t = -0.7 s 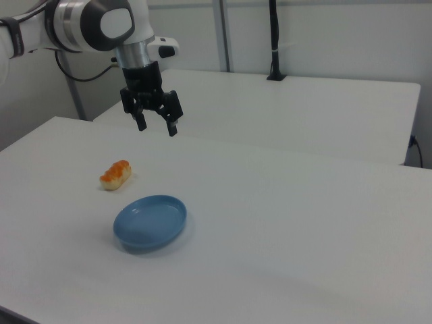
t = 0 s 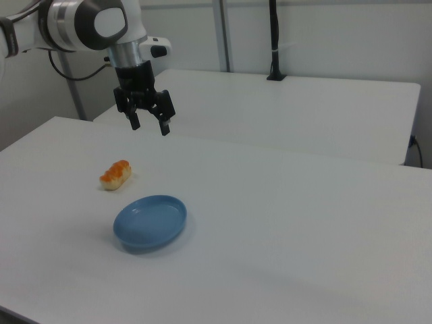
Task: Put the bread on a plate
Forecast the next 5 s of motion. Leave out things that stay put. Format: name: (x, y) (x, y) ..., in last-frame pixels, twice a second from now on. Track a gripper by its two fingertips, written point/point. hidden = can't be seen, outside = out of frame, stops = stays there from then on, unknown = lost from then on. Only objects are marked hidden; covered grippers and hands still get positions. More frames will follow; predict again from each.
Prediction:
golden bread loaf: (116, 175) (116, 175) (116, 175) (116, 175) (116, 175) (116, 175) (116, 175) (116, 175) (116, 175) (114, 163) (121, 162)
gripper: (167, 135)/(139, 130) (165, 133)/(138, 128) (156, 132)/(129, 127) (121, 130)/(96, 123) (121, 152)/(97, 146) (125, 167)/(103, 162) (126, 169)/(105, 164) (124, 175)/(103, 170) (126, 180)/(107, 174) (120, 178)/(111, 175) (125, 162)/(114, 160)

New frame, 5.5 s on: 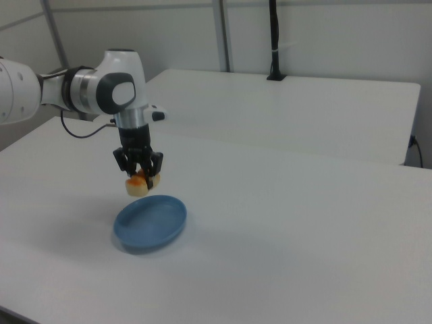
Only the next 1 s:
golden bread loaf: (142, 181) (144, 198) (145, 214)
gripper: (151, 188)/(137, 186) (154, 208)/(137, 205) (160, 200)/(132, 196)

